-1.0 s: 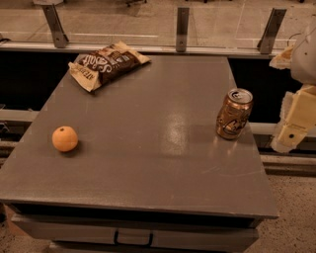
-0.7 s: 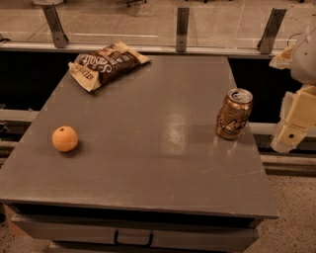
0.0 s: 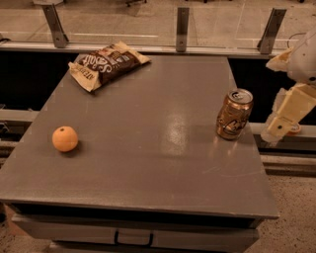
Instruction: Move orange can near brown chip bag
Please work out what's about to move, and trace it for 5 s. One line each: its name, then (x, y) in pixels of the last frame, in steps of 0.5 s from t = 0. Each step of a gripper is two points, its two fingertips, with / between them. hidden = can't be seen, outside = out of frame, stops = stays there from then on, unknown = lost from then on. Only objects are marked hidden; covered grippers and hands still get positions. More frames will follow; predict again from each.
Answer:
orange soda can: (235, 114) (235, 114) (235, 114) (235, 107) (238, 85) (207, 86) (176, 88) (149, 87) (128, 78) (120, 75) (116, 74)
robot gripper: (268, 137)/(268, 65) (249, 129)/(256, 74) (232, 126)/(240, 85) (226, 107)/(232, 85) (227, 83)/(234, 63) (197, 85)/(202, 65) (166, 87)/(171, 68) (139, 85)/(143, 67) (118, 77)/(121, 60) (109, 74)/(113, 57) (105, 76)/(110, 54)

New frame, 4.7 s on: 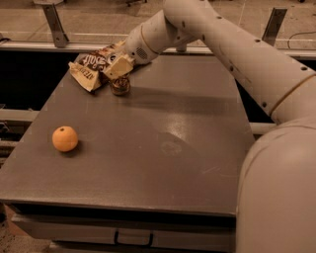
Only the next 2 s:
robot gripper: (106, 73)/(111, 56) (104, 78)/(110, 53) (102, 83)/(109, 50) (117, 73)/(129, 34) (132, 64)/(150, 18)

